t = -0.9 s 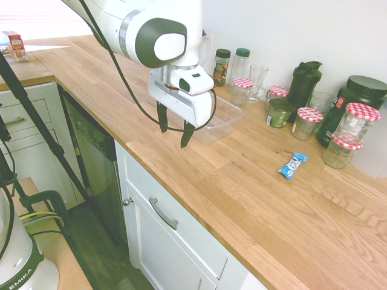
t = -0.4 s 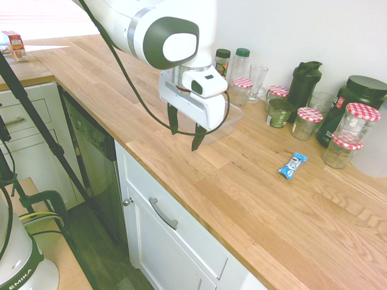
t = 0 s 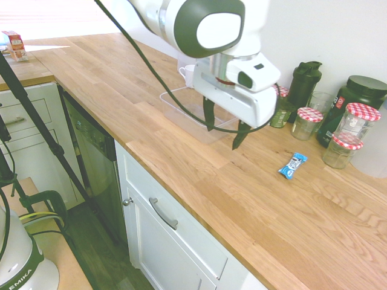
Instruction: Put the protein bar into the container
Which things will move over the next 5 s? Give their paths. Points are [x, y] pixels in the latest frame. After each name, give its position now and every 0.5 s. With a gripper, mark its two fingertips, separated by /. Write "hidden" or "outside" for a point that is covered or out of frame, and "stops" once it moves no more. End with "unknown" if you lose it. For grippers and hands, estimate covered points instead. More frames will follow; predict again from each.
blue protein bar: [293, 166] [293, 166] [293, 166] [293, 166] [293, 166] [293, 166] [293, 166] [292, 166] [294, 161] [277, 118] [214, 92]
gripper: [235, 147]/[212, 130] [275, 138]/[249, 123] [299, 158]/[269, 144] [308, 159]/[279, 146] [307, 170]/[280, 157] [307, 173]/[281, 160] [306, 174]/[281, 162] [296, 172]/[282, 165] [293, 169]/[286, 166] [281, 121]/[273, 119] [208, 95]/[201, 94]

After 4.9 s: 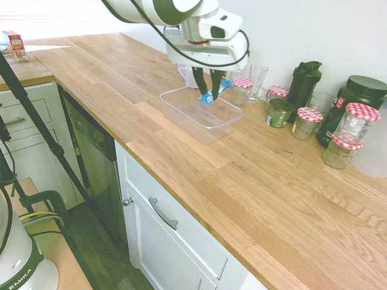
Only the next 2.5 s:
blue protein bar: [215, 92] [205, 94] [194, 95] [188, 100] [190, 105] [192, 110]
gripper: [214, 97]/[207, 96] [192, 97]/[187, 96] [187, 96]/[182, 95] [187, 103]/[182, 102] [189, 107]/[185, 106] [191, 107]/[187, 106]

